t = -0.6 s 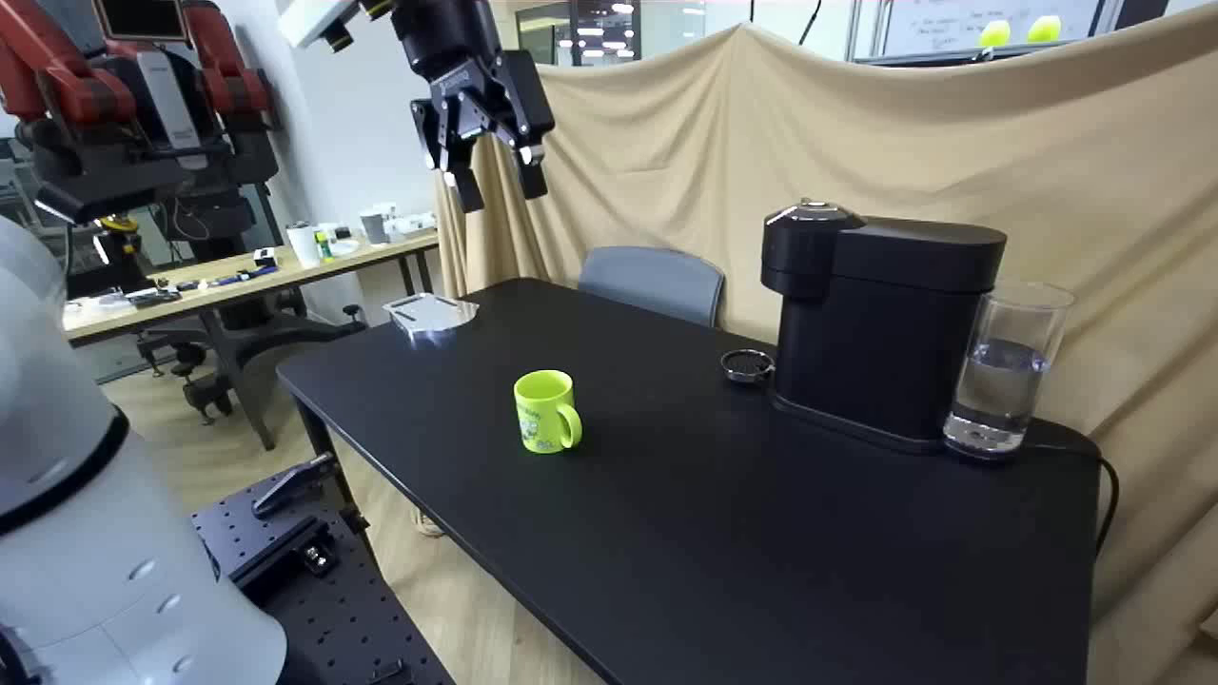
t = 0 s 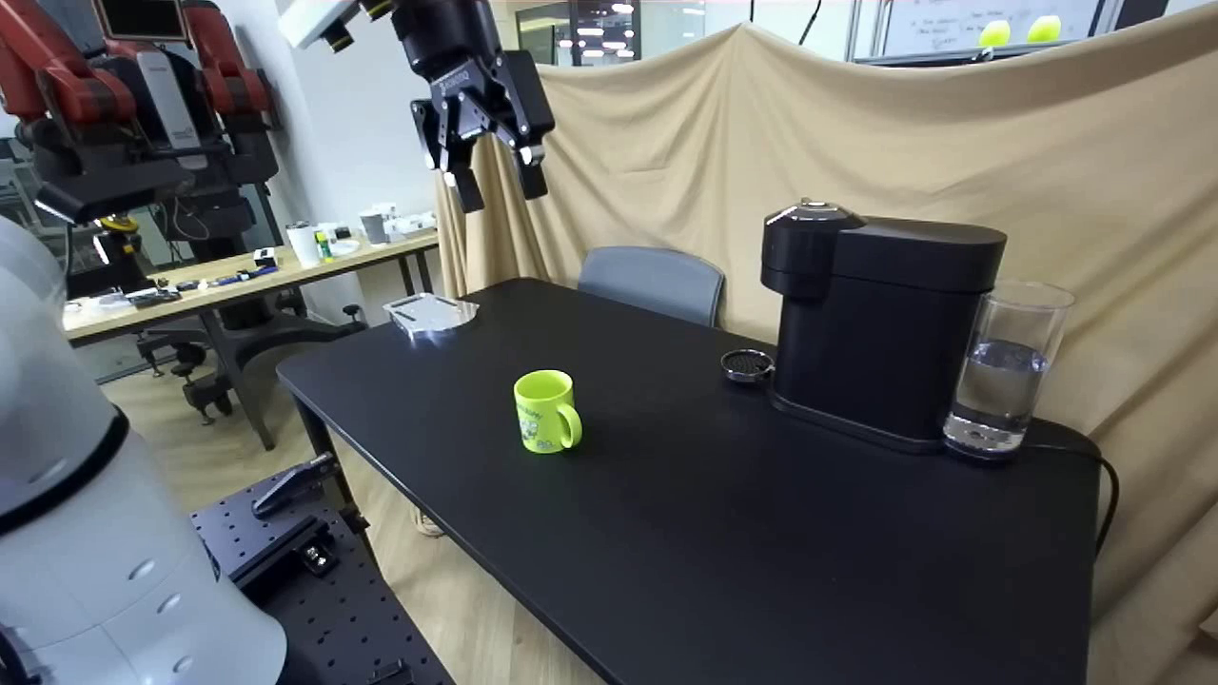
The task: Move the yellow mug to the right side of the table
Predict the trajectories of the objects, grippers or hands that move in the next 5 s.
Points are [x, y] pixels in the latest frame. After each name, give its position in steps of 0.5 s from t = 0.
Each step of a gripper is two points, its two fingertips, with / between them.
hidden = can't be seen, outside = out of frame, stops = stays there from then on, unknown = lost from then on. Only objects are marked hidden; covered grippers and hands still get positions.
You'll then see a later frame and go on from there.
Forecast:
yellow-green mug: [546, 411] [546, 411] [546, 411] [546, 411] [546, 411] [546, 411] [546, 411] [546, 411] [543, 411] [541, 399] [589, 375]
gripper: [537, 195]/[479, 209] [546, 197]/[486, 210] [601, 234]/[533, 245] [568, 294]/[504, 298] [567, 293]/[502, 300] [590, 339]/[528, 345] [605, 368]/[548, 372] [590, 383]/[544, 386] [574, 392]/[557, 393] [566, 386]/[561, 386] [614, 359]/[609, 359]

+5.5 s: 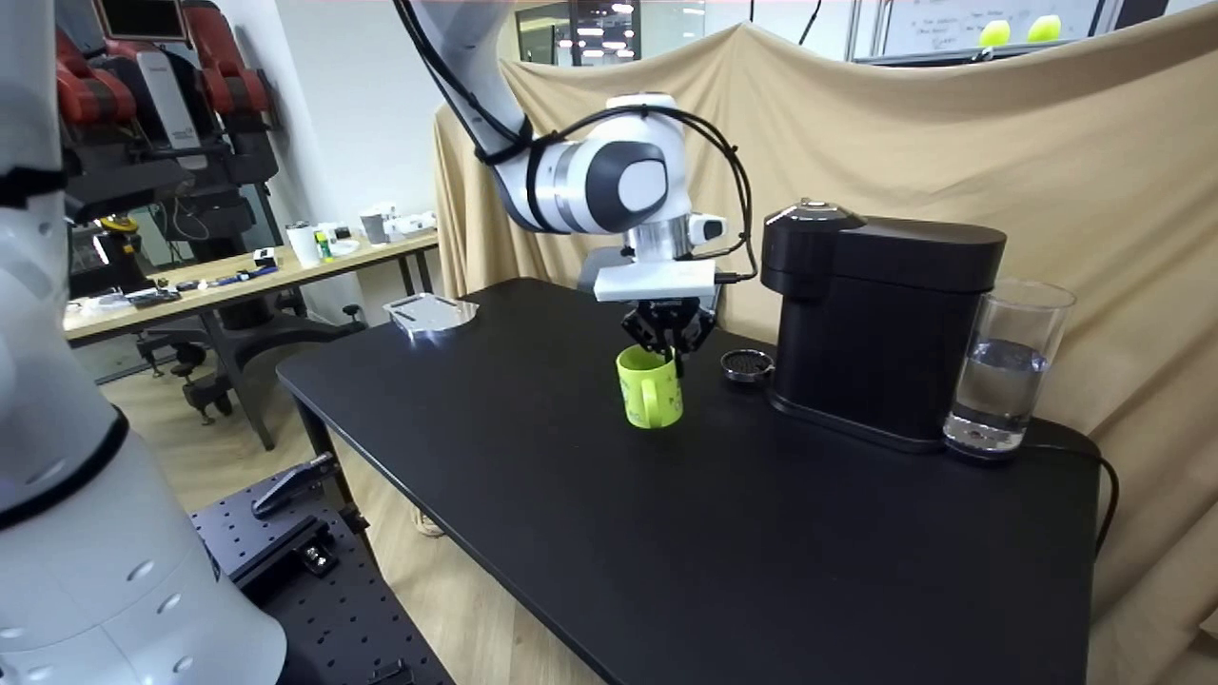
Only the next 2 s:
yellow-green mug: [649, 386] [656, 425] stops
gripper: [680, 372]/[674, 372] [688, 416]/[682, 416] [690, 417]/[672, 413] [705, 377]/[657, 370] [684, 325]/[626, 318]

